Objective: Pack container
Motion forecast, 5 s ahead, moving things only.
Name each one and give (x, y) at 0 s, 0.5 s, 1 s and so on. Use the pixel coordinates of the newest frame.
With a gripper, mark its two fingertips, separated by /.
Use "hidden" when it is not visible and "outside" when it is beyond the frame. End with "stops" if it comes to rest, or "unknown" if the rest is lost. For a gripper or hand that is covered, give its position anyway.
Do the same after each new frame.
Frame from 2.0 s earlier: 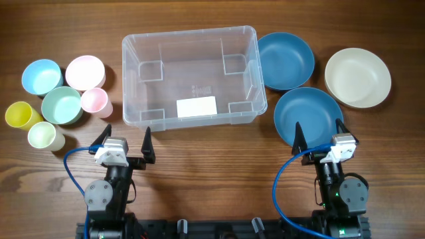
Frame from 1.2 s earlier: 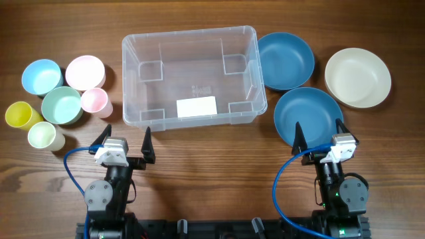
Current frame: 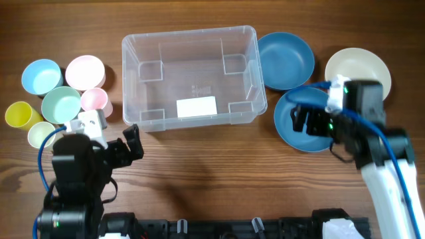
dark blue plate: (309, 119) (309, 119) (305, 115) (305, 107) (284, 94) (242, 80) (223, 81) (211, 84) (211, 88) (211, 88) (205, 88)
dark blue plate: (284, 61) (284, 61) (283, 58) (282, 51) (282, 50) (282, 50) (282, 50) (282, 50) (282, 50) (282, 50) (275, 54)
robot's right gripper: (294, 114)/(328, 116) (329, 113)/(355, 134) (324, 126)/(334, 134) (325, 128)/(325, 128) (338, 110)/(339, 110) (251, 64)/(251, 64) (247, 78)/(247, 78) (239, 86)/(248, 88) (302, 30)/(318, 39) (287, 69)/(299, 78) (290, 78)/(292, 79)

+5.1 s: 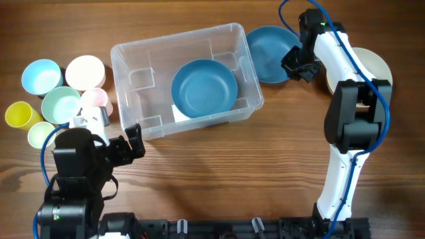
dark blue plate: (274, 54) (240, 64) (207, 74) (201, 89) (201, 89) (201, 89) (201, 89) (201, 89) (201, 89) hidden hidden
cream plate: (359, 77) (359, 77) (359, 77) (359, 77) (359, 77) (359, 77) (359, 77) (360, 88) (362, 91) (303, 90) (230, 88)
robot's right gripper: (291, 77)/(291, 77) (306, 42)/(306, 42) (238, 57)/(239, 57) (227, 79)/(238, 79) (347, 52)/(363, 59) (331, 78)/(347, 84) (322, 81)/(338, 86) (327, 87)/(329, 87) (328, 86)/(329, 86) (305, 44)/(305, 44) (185, 98)/(185, 98)

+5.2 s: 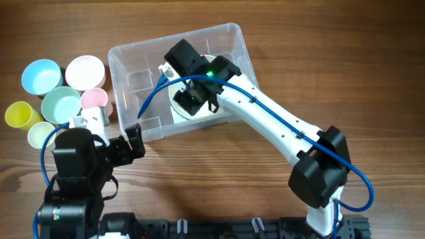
clear plastic bin: (185, 82) (186, 83) (191, 86) (197, 89) (201, 91) stops
cream plate: (201, 87) (203, 89) (208, 92) (214, 96) (217, 98) stops
pink cup: (97, 103) (97, 103) (97, 103) (97, 103) (97, 103) (97, 103) (97, 103) (97, 103) (124, 99) (163, 106) (161, 123)
robot's left gripper: (102, 134)/(138, 127) (102, 134)/(138, 127) (102, 134)/(138, 127) (102, 134)/(138, 127) (102, 134)/(138, 127) (67, 107)/(102, 87) (86, 102)/(115, 86) (106, 97)/(106, 97) (122, 55)/(122, 55) (181, 100)/(181, 100) (167, 118)/(188, 119)
robot's right gripper: (184, 102)/(190, 95) (244, 90)/(252, 89) (250, 116)/(258, 116) (262, 111)/(268, 112) (257, 98)/(262, 98) (312, 41)/(349, 54) (309, 46)/(346, 58) (309, 49)/(346, 61) stops

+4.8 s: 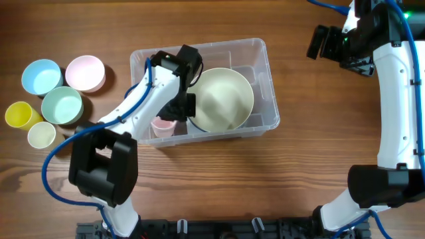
cream cup: (46, 136) (46, 136) (46, 136) (46, 136) (48, 142) hidden (155, 108) (156, 113) (158, 122) stops
mint green bowl: (62, 106) (62, 106) (62, 106) (62, 106) (62, 106) (62, 106) (62, 106) hidden hidden (63, 110) (71, 108)
robot's left gripper: (176, 121)/(179, 121) (106, 76)/(137, 67) (46, 147)/(66, 125) (42, 142)/(60, 122) (57, 133)/(58, 132) (86, 76)/(86, 76) (174, 102)/(174, 102) (171, 115)/(171, 115) (90, 79)/(119, 68) (74, 114)/(93, 102) (84, 111)/(84, 111)

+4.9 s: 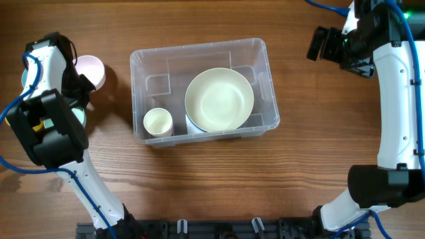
mint green bowl: (64, 117) (97, 74) (164, 80) (166, 83) (167, 86) (167, 86) (167, 86) (167, 86) (167, 86) hidden hidden
pink bowl: (86, 74) hidden (86, 74) (86, 74) (86, 74) (86, 74) (89, 80) (134, 64) (159, 76) (165, 83) (167, 85)
robot's left gripper: (83, 109)/(84, 109) (109, 64)/(109, 64) (184, 77)/(184, 77) (112, 46)/(134, 41) (83, 76)/(102, 67) (95, 76)/(113, 69) (108, 82)/(108, 81) (162, 49)/(162, 49) (169, 73)/(187, 75) (54, 49)/(82, 38) (38, 76)/(58, 65)

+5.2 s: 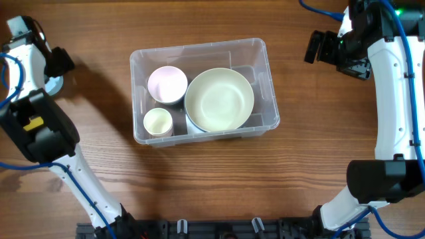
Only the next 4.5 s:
light blue bowl: (42, 78) (57, 78) (106, 64) (148, 68) (167, 84) stops
yellow cup: (24, 117) (24, 117) (24, 117) (24, 117) (24, 117) (24, 117) (24, 117) (25, 118) (81, 112) (150, 105)
robot's left gripper: (50, 77)/(70, 67) (69, 84)/(76, 80) (93, 56)/(93, 56) (185, 69)/(185, 69) (140, 68)/(175, 69) (12, 119)/(35, 89) (20, 117)/(40, 91) (36, 110)/(36, 110) (114, 79)/(114, 79) (165, 103)/(165, 103)

